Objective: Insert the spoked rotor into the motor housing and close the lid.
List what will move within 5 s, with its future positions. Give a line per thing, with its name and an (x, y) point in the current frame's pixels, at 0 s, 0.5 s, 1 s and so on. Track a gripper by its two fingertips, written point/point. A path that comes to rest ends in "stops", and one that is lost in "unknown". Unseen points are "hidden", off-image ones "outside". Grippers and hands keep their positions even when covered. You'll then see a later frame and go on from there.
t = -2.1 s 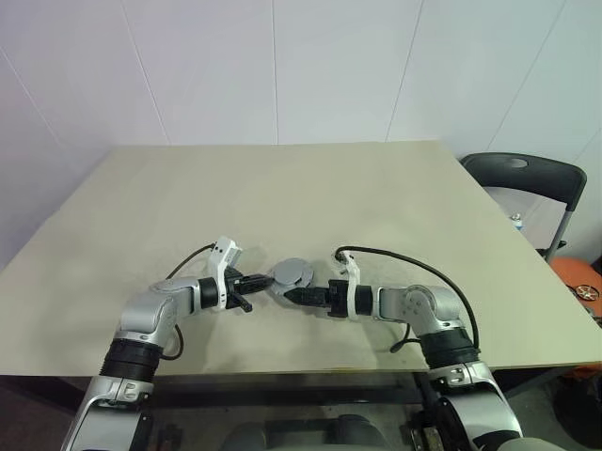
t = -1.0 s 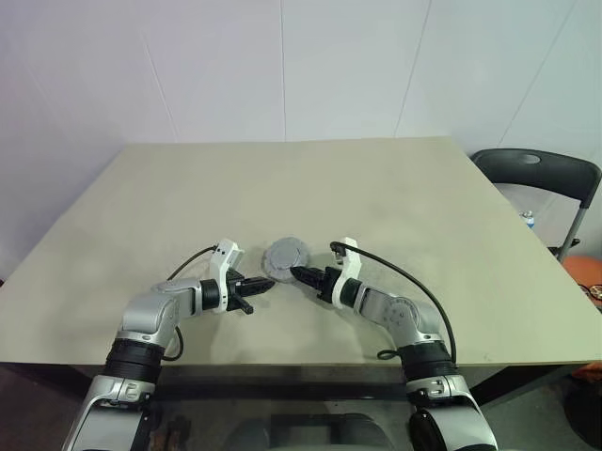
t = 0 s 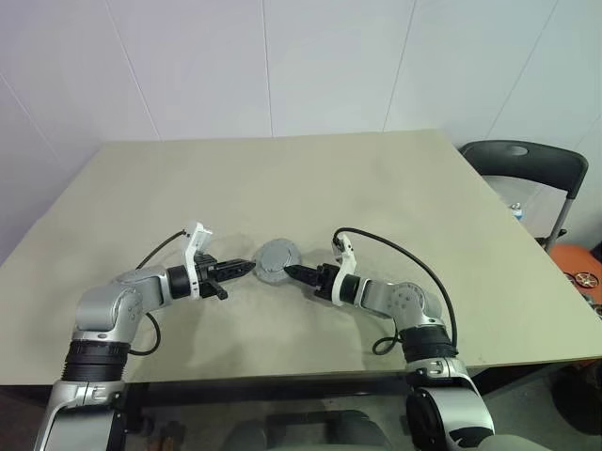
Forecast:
grey round motor housing with lid: (277, 261) (273, 260) (270, 257) (266, 252) (262, 247) (259, 235) (261, 237) (265, 241) (264, 241) (259, 236) (263, 233)
left gripper: (256, 264)/(251, 269) (255, 268)/(250, 272) (241, 262)/(236, 266) (217, 250)/(211, 256) (193, 239)/(187, 246) (211, 261)/(205, 270) (230, 255)/(226, 262) (238, 246)/(234, 254) (255, 243)/(252, 251) (268, 225)/(262, 241) (262, 219)/(257, 238)
right gripper: (283, 269)/(288, 273) (280, 265)/(285, 270) (279, 259)/(284, 267) (279, 252)/(283, 263) (279, 244)/(283, 258) (278, 228)/(281, 242) (279, 229)/(282, 243) (283, 233)/(286, 247) (282, 233)/(285, 247) (277, 227)/(280, 241) (280, 225)/(283, 240)

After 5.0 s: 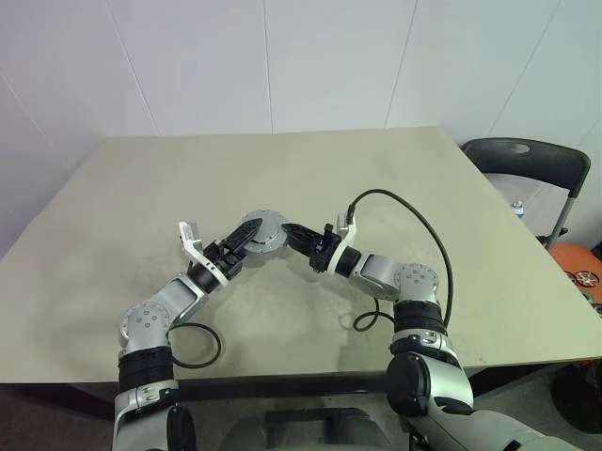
grey round motor housing with lid: (263, 233) (265, 231) (267, 226) (266, 225) (264, 226) (262, 226) (262, 224) (261, 222) (204, 241) (124, 236) (122, 250)
left gripper: (262, 219)/(257, 238) (262, 221)/(258, 238) (263, 215)/(258, 234) (261, 212)/(257, 232) (258, 212)/(254, 232) (255, 211)/(251, 232) (254, 209)/(250, 229) (253, 207)/(249, 227) (198, 225)/(194, 244) (119, 220)/(119, 240) (129, 240)/(125, 255)
right gripper: (280, 225)/(283, 240) (284, 221)/(286, 236) (286, 217)/(289, 232) (285, 216)/(288, 231) (282, 218)/(286, 232) (279, 219)/(284, 233) (297, 202)/(300, 218) (314, 185)/(316, 202) (315, 179)/(316, 196) (296, 194)/(300, 210) (305, 205)/(309, 220)

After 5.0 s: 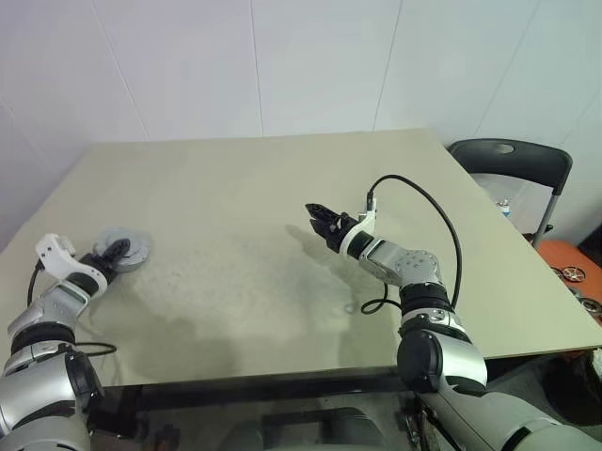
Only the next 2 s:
grey round motor housing with lid: (122, 250) (89, 266) hidden hidden hidden
left gripper: (129, 240)/(125, 255) (61, 260)/(58, 272) (91, 269)/(90, 283) (155, 264)/(159, 283) (220, 259)/(227, 284)
right gripper: (305, 205)/(309, 220) (298, 220)/(304, 232) (292, 233)/(299, 248) (291, 244)/(295, 264) (289, 256)/(291, 280)

